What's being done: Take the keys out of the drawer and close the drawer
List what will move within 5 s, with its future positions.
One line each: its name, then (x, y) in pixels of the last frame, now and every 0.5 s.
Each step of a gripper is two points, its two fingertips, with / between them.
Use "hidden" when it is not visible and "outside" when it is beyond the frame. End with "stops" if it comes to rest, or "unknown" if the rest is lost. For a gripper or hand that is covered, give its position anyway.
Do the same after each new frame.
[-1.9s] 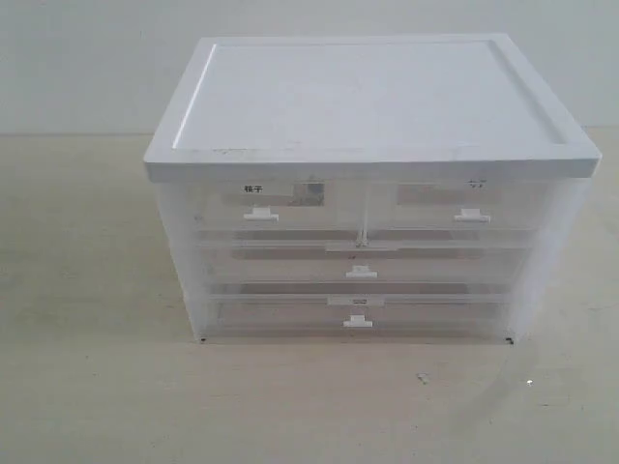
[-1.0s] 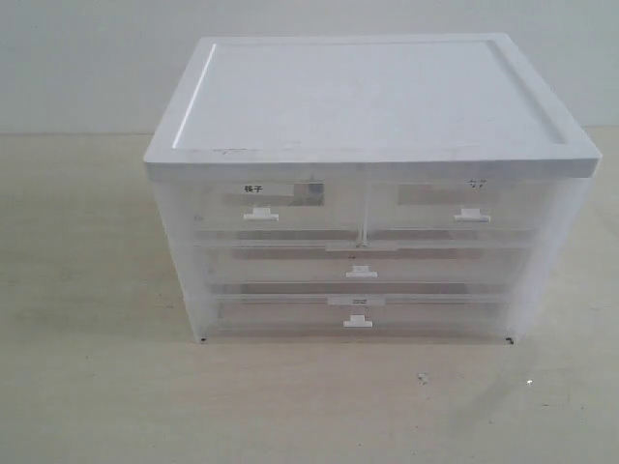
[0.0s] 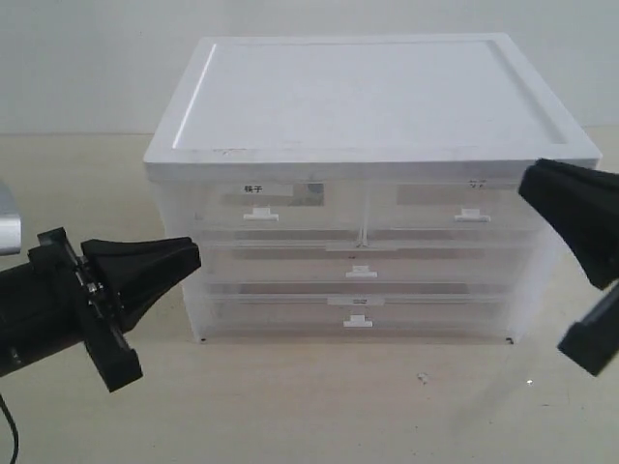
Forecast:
robot's left gripper: (196, 250)/(199, 253) (183, 230)/(186, 232) (184, 231)/(187, 234) (184, 232)/(187, 235) (185, 232)/(188, 235) (189, 238)/(192, 241) stops
robot's right gripper: (534, 176)/(534, 176) (514, 44)/(514, 44) (541, 17)/(541, 17) outside outside (543, 370)/(545, 355) (383, 324)/(382, 299) (380, 302)/(381, 278) (386, 292)/(385, 269) (368, 279)/(368, 256) (374, 283)/(375, 261)

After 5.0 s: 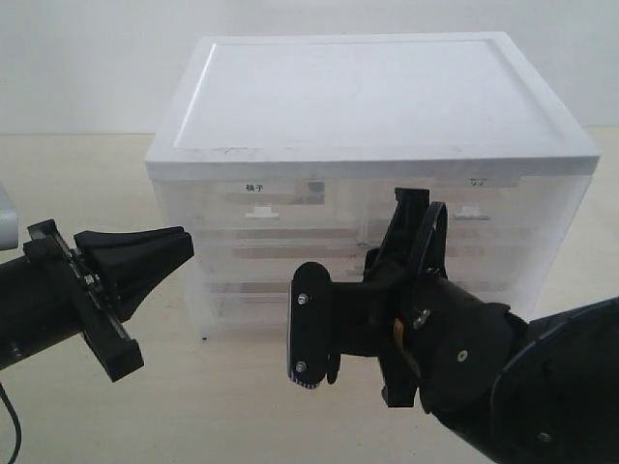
clear plastic wide drawer: (362, 263) (362, 263) (365, 276) (365, 276) (365, 276) (365, 275) (366, 273) (368, 271) (369, 272) (373, 294) (378, 315)
keys with blue fob: hidden hidden (327, 220) (327, 220) (327, 220) (327, 220) (328, 218) (328, 216) (329, 218) (333, 234) (337, 255)
robot's right gripper: (374, 283)/(375, 261) (375, 274)/(375, 273) (377, 315)/(377, 314) (368, 343)/(369, 338) (448, 275)/(465, 225) (414, 327)/(411, 275) (401, 319)/(398, 269) (420, 299)/(416, 248) (425, 299)/(421, 267) (426, 313)/(425, 310) (437, 359)/(436, 355)

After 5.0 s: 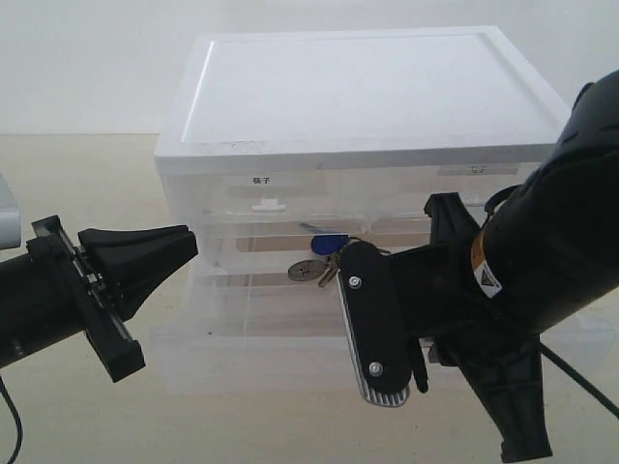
clear plastic wide drawer: (378, 315) (381, 324) (381, 326) (381, 326) (381, 326) (381, 326) (381, 328) (381, 330) (381, 332) (381, 332) (382, 337)
keys with blue fob: (337, 255) (339, 264) (339, 266) (339, 266) (339, 266) (339, 266) hidden hidden (341, 271) (341, 271) (342, 279)
robot's right gripper: (437, 359)/(436, 355) (451, 378)/(450, 374) (459, 402)/(446, 366) (448, 386)/(431, 313) (396, 274)/(396, 273) (354, 286)/(368, 252) (377, 338)/(388, 300) (371, 355)/(377, 313) (397, 414)/(394, 358) (421, 407)/(415, 335) (423, 404)/(419, 377)

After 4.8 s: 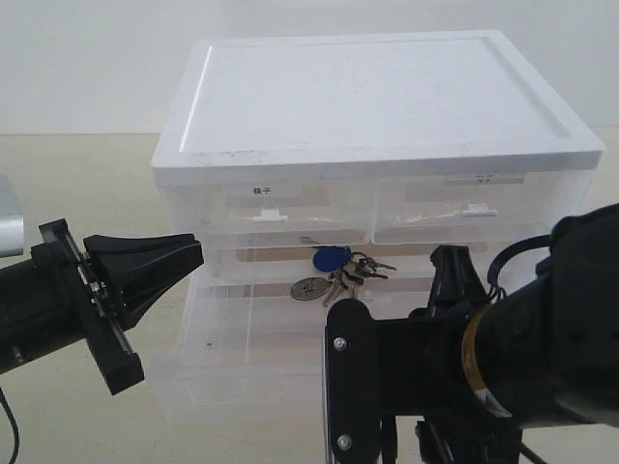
clear plastic wide drawer: (381, 332) (382, 346) (384, 361) (385, 375) stops
keys with blue fob: (341, 271) (343, 292) (345, 314) (346, 335) (346, 335) (346, 335) (346, 336) (346, 337) hidden hidden hidden
plastic drawer cabinet with white top: (371, 184) (372, 189) (373, 195) (373, 200) stops
robot's left gripper: (199, 245)/(202, 248) (199, 245)/(202, 248) (191, 233)/(194, 236) (191, 233)/(194, 236) (191, 233)/(194, 236) (191, 234)/(194, 236) (192, 235)/(195, 238) (193, 236)/(196, 239) stops
robot's right gripper: (427, 429)/(419, 359) (427, 398)/(426, 392) outside outside/(426, 429) (370, 354)/(401, 281) (330, 332)/(395, 283) (321, 340)/(386, 303) (321, 335)/(354, 309) (349, 287)/(386, 259) (409, 198)/(455, 170) outside

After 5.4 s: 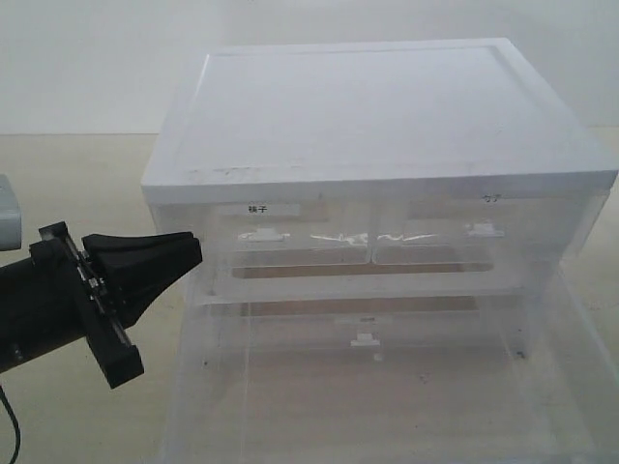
clear plastic wide drawer: (385, 375) (385, 375) (385, 375) (385, 375) (385, 375) (385, 375) (385, 375) (377, 367) (368, 339) (366, 307) (365, 295)
plastic drawer cabinet with white top: (373, 200) (373, 200) (373, 200) (373, 200) (373, 200) (373, 200) (373, 200) (373, 200) (373, 189) (370, 184) (370, 184)
robot's left gripper: (198, 243)/(200, 246) (199, 246)/(202, 248) (202, 250)/(204, 253) (202, 250)/(205, 253) (202, 250)/(205, 253) (202, 251)/(205, 254) outside outside (314, 406)/(316, 412) (331, 345)/(334, 350) (368, 364)/(371, 370)

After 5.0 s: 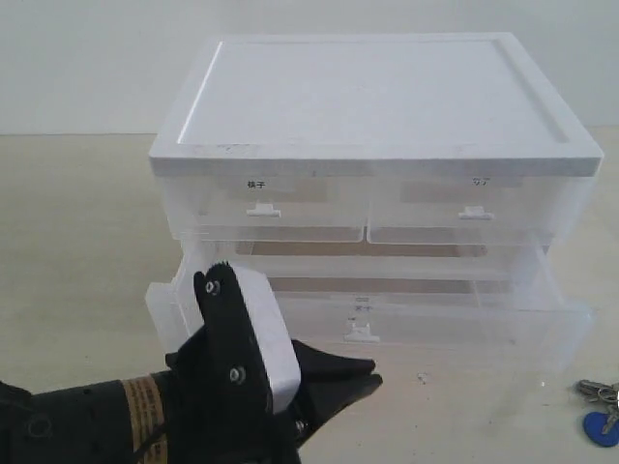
clear plastic wide drawer: (365, 295) (365, 289) (364, 275) (363, 265) (363, 261) (363, 260) (362, 258) (361, 256) (357, 253) stops
robot's left gripper: (368, 364)/(371, 370) (341, 345)/(344, 349) (326, 274)/(329, 278) (320, 264)/(323, 268) (314, 257)/(317, 260) (308, 285)/(310, 289) (315, 281)/(318, 284) (322, 321)/(324, 325) (339, 330)/(341, 335) (304, 276)/(307, 282) (155, 211)/(158, 218)

